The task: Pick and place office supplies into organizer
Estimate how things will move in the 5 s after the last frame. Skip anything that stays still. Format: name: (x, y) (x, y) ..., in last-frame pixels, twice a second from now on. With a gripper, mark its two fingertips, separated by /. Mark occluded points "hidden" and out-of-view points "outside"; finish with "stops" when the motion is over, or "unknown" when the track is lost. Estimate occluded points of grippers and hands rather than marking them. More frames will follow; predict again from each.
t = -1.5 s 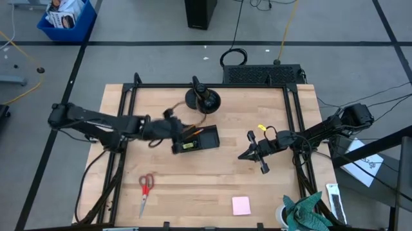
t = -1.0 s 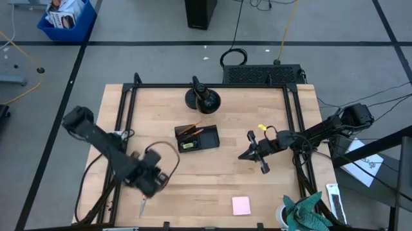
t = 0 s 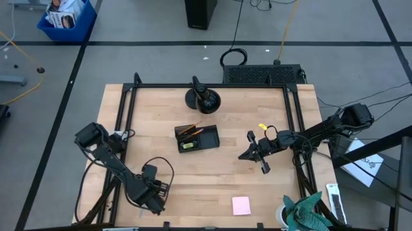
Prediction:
red-handled scissors: (145, 191) hidden hidden hidden hidden hidden hidden hidden (165, 173) (167, 153) (192, 140)
robot's left gripper: (145, 180)/(154, 183) (144, 181)/(150, 183) (149, 182)/(156, 184) (148, 181)/(154, 184) (148, 180)/(155, 183) (146, 178)/(153, 182) (149, 179)/(155, 182) (154, 180)/(155, 181) (167, 172)/(168, 173) (171, 148)/(172, 149) (194, 137)/(194, 139)

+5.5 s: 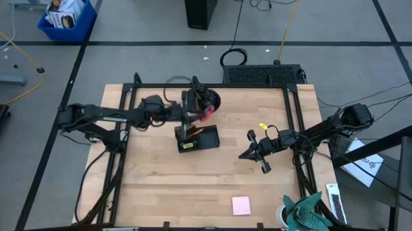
red-handled scissors: (202, 118) (192, 122) (190, 124) (193, 125) (195, 126) (195, 128) stops
robot's left gripper: (207, 114)/(207, 116) (190, 115)/(190, 117) (194, 121)/(193, 123) (198, 119)/(198, 121) (199, 122)/(200, 123) (200, 125)/(200, 126) (201, 122)/(202, 128) (196, 116)/(198, 124) (195, 120)/(197, 127) (193, 122)/(195, 131) (199, 173)/(199, 175)

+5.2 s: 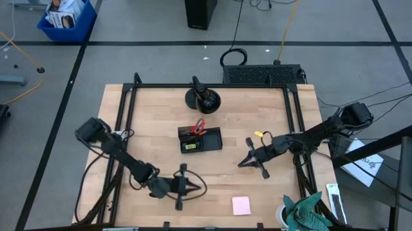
pink sticky note pad: (241, 205) (241, 205) (241, 205) (241, 205) (241, 205) (236, 198) (228, 184) stops
pink sticky note pad: (241, 206) (241, 206) (241, 206) (241, 206) (241, 206) (236, 199) (228, 184) stops
robot's left gripper: (202, 187)/(202, 187) (207, 190)/(207, 191) (209, 186)/(209, 186) (209, 185)/(209, 186) (209, 185)/(209, 186) (209, 185)/(209, 186) (208, 185)/(208, 186) (208, 187)/(207, 188) (213, 185)/(213, 187) (220, 178)/(220, 180) (219, 181)/(219, 183)
robot's right gripper: (238, 166)/(238, 166) (242, 191)/(237, 183) (248, 208)/(243, 202) (242, 206)/(239, 202) (238, 212)/(236, 209) (236, 203)/(235, 201) (225, 188)/(224, 186) (221, 193)/(219, 190) (225, 194)/(220, 185) (233, 198)/(229, 186) (232, 196)/(229, 185)

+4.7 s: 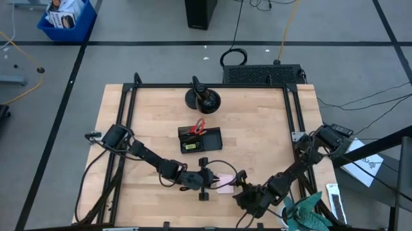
pink sticky note pad: (225, 184) (226, 184) (226, 183) (226, 183) (225, 180) (223, 173) (219, 160) (214, 144) (212, 139) stops
robot's left gripper: (220, 179)/(220, 180) (219, 182)/(219, 183) (221, 184)/(221, 186) (221, 184)/(221, 186) (222, 185)/(222, 187) (212, 184)/(212, 185) (209, 186)/(209, 187) (206, 189)/(205, 191) stops
robot's right gripper: (233, 197)/(229, 185) (232, 195)/(229, 184) (232, 191)/(229, 181) (235, 187)/(234, 182) (234, 183)/(233, 183) (228, 181)/(228, 181) (220, 164)/(220, 164) (211, 148)/(211, 148) (213, 143)/(213, 143) (212, 145)/(212, 143) (214, 146)/(213, 141)

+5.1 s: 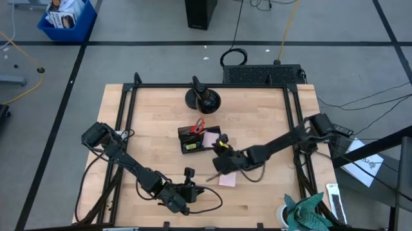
robot's left gripper: (205, 189)/(205, 191) (215, 192)/(214, 194) (223, 179)/(223, 180) (224, 182)/(224, 183) (223, 182)/(223, 183) (223, 182)/(223, 184) (223, 187)/(223, 189) (223, 183)/(223, 185) stops
robot's right gripper: (214, 149)/(212, 144) (224, 185)/(222, 179) (230, 186)/(227, 179) (236, 189)/(233, 182) (240, 183)/(237, 177) (238, 178)/(238, 178) (235, 174)/(235, 173) (242, 185)/(240, 183) (239, 188)/(236, 183) stops

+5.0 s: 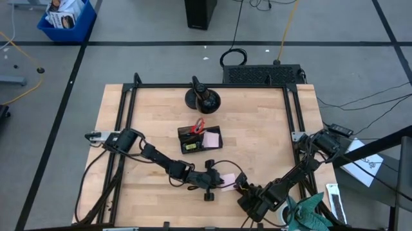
pink sticky note pad: (228, 182) (227, 180) (220, 166) (217, 154) (213, 143) (211, 137) (210, 139) (213, 142) stops
robot's left gripper: (222, 182)/(222, 183) (222, 186)/(222, 188) (210, 191)/(209, 193) (206, 192)/(205, 194) (204, 192)/(204, 194) (204, 192)/(203, 193) (204, 192)/(203, 193) (204, 192)/(203, 193) (204, 192)/(204, 193) (201, 197)/(201, 198) (201, 172)/(200, 174)
robot's right gripper: (239, 188)/(237, 185) (235, 182)/(235, 182) (227, 172)/(227, 172) (219, 151)/(219, 151) (215, 141)/(215, 141) (216, 141)/(216, 141) (216, 143)/(215, 140) (217, 146)/(215, 141) (219, 147)/(218, 141) (220, 155)/(220, 152) (237, 142)/(237, 142)

